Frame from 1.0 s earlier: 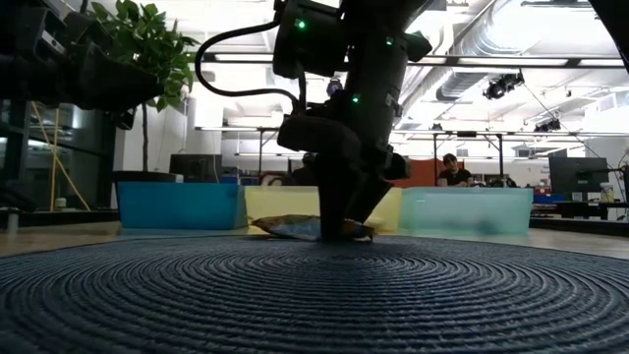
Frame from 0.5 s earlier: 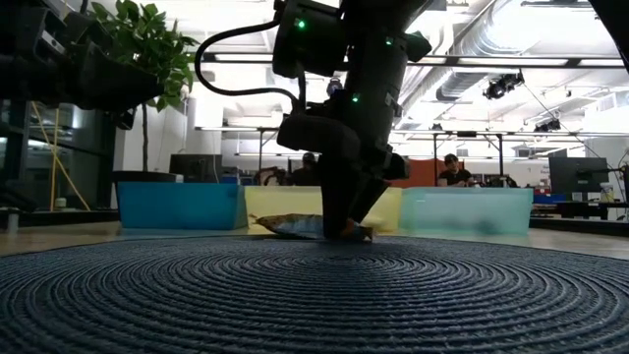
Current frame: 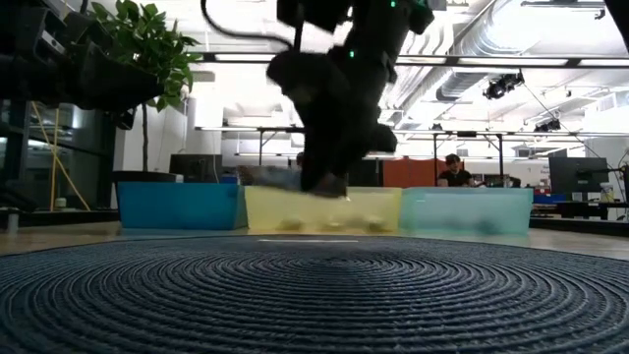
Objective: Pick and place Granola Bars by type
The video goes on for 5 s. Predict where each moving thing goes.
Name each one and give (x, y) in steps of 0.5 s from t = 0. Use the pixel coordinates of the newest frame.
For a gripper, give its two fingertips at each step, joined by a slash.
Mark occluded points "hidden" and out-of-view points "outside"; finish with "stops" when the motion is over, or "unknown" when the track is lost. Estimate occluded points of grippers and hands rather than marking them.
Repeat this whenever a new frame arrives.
wrapped granola bar: (292, 181) (295, 117) (297, 54) (311, 46) (340, 123) (353, 171) (359, 204) (360, 214) stops
robot's right gripper: (306, 193)/(315, 196) (232, 23)/(238, 36) outside (318, 31)/(326, 33) (336, 127)/(343, 129) (354, 179)/(362, 180) (360, 189)/(372, 190) (347, 175)/(366, 177) (336, 97)/(345, 99) (374, 50)/(374, 50) (441, 38)/(441, 38)

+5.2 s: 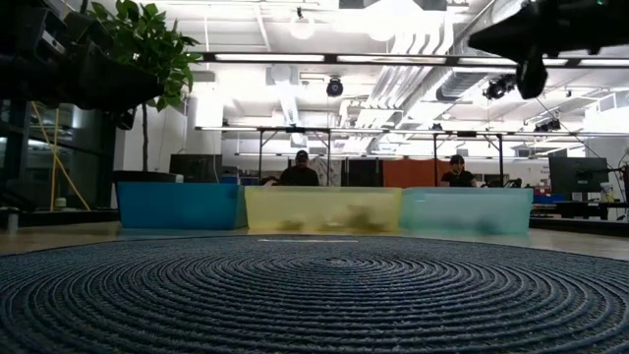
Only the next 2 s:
robot's right gripper: (464, 40)/(464, 40) (493, 47)/(493, 47) (508, 93)/(508, 93) (503, 99)/(503, 99) (503, 99)/(503, 99)

